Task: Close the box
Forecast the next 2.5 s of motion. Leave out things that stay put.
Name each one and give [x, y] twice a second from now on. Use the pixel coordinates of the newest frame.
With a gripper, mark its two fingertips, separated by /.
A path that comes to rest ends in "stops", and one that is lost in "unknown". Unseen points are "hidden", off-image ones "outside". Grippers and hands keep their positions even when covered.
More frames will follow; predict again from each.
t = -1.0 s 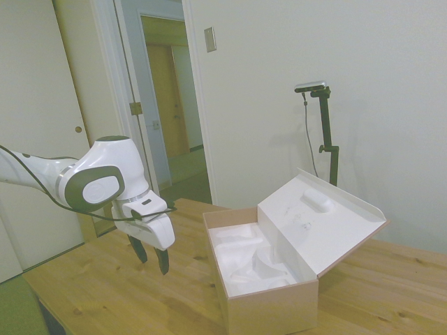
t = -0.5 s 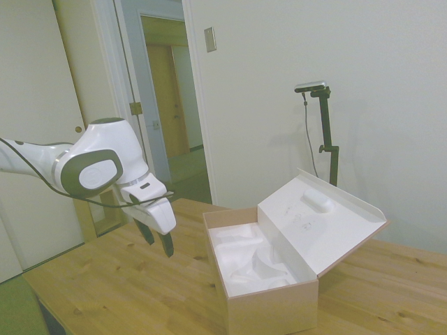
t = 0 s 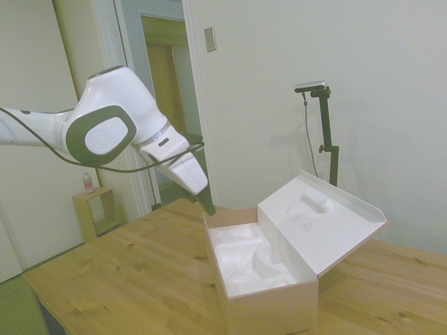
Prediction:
white robot gripper with dark fingers: [193, 202]/[212, 215] [256, 174]/[279, 186] [321, 160]/[347, 169] [353, 165]/[382, 174] [376, 175]/[409, 185] [399, 185]/[436, 195]

